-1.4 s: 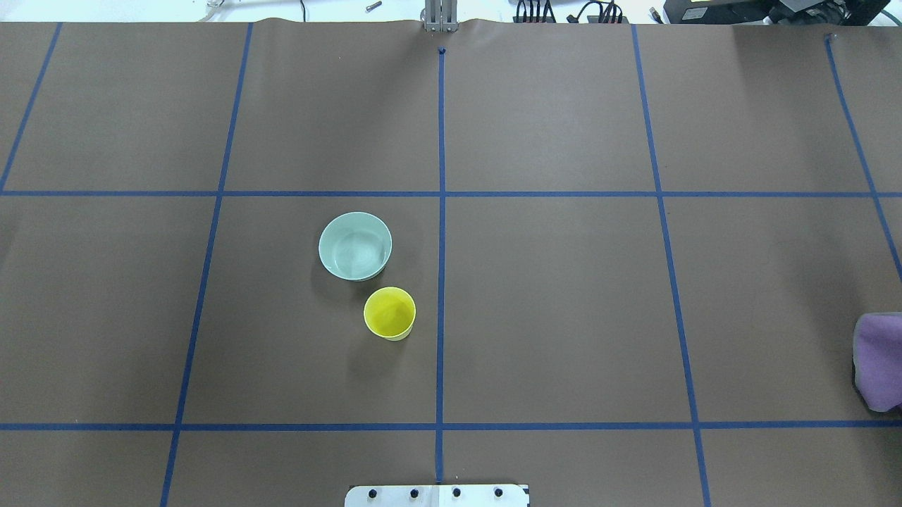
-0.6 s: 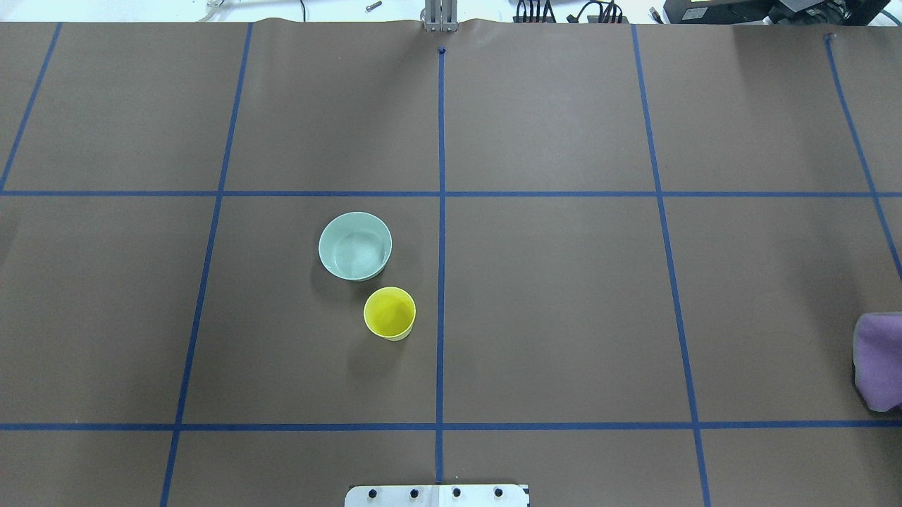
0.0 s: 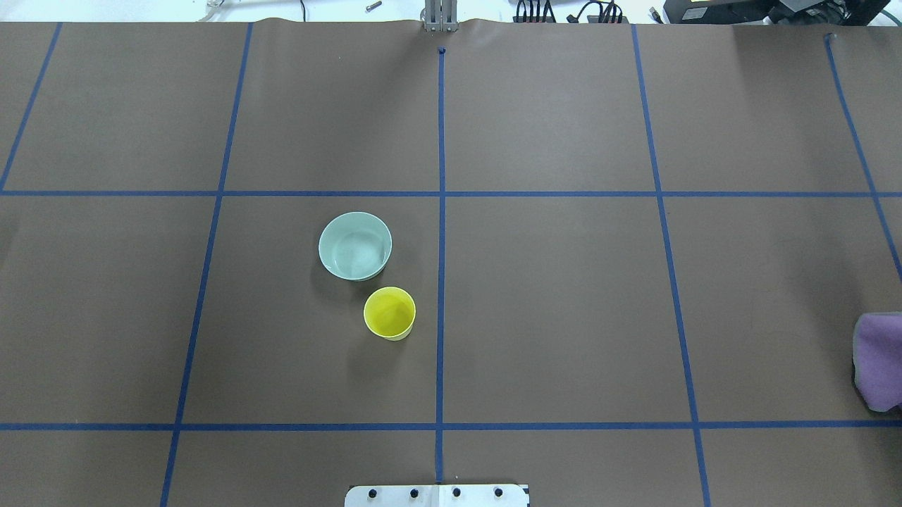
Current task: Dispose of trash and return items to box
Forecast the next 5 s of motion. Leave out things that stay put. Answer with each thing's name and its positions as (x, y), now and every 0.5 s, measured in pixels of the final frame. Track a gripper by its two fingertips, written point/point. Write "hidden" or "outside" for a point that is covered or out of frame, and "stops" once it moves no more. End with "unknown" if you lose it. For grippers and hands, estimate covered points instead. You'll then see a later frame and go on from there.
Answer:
yellow cup: (390, 314) (390, 314) (390, 314) (390, 314) (390, 314) (390, 314) (390, 314) (390, 314) (392, 304) (302, 230) (112, 197)
robot's left gripper: outside outside outside (100, 208)/(163, 194) (256, 284)/(316, 272) (309, 311)/(365, 299) (324, 317)/(379, 304) (343, 331)/(382, 321) (370, 320)/(371, 319) (299, 240)/(300, 239) (64, 191)/(65, 190)

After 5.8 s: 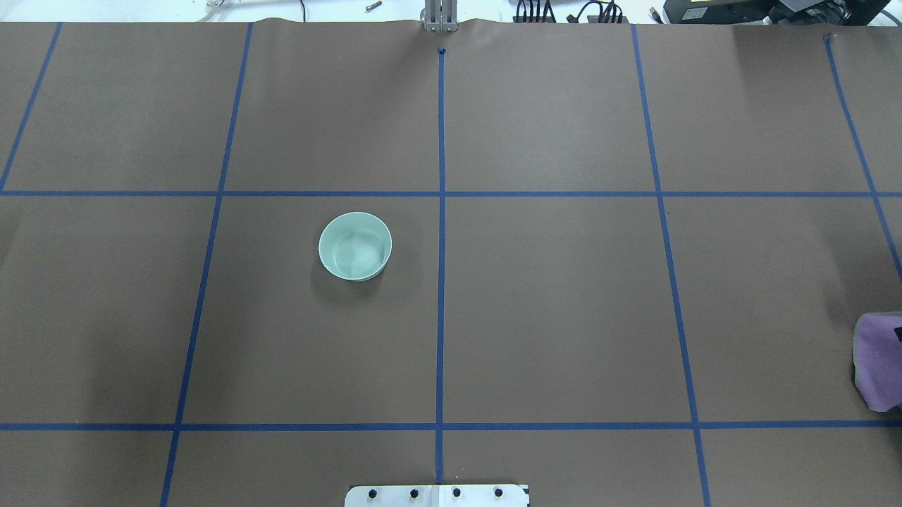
purple cloth: (881, 361) (881, 360) (883, 356) (894, 335) (899, 335) hidden hidden hidden hidden hidden hidden
robot's left gripper: outside outside outside outside outside outside outside outside (12, 144)/(75, 130) (209, 206)/(269, 188) (267, 236)/(319, 217)
robot's right gripper: (889, 333)/outside (894, 345)/outside outside outside outside outside outside outside outside outside outside

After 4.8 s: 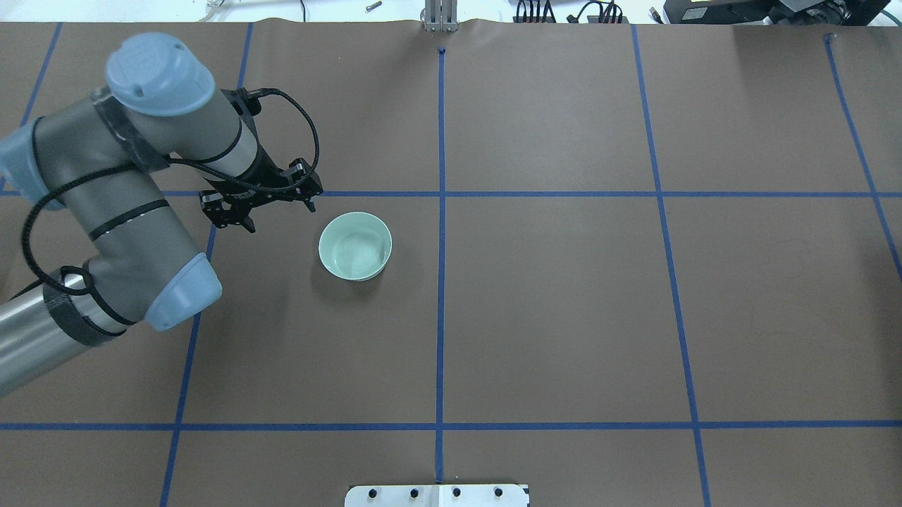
pale green bowl: (355, 246) (355, 246) (355, 246) (355, 244) (252, 173) (13, 159) hidden hidden hidden hidden hidden
robot's left gripper: (252, 226)/(307, 208) (287, 254)/(336, 236) (307, 265)/(333, 255) (322, 255)/(323, 255) (228, 182)/(230, 182) outside outside outside outside outside outside

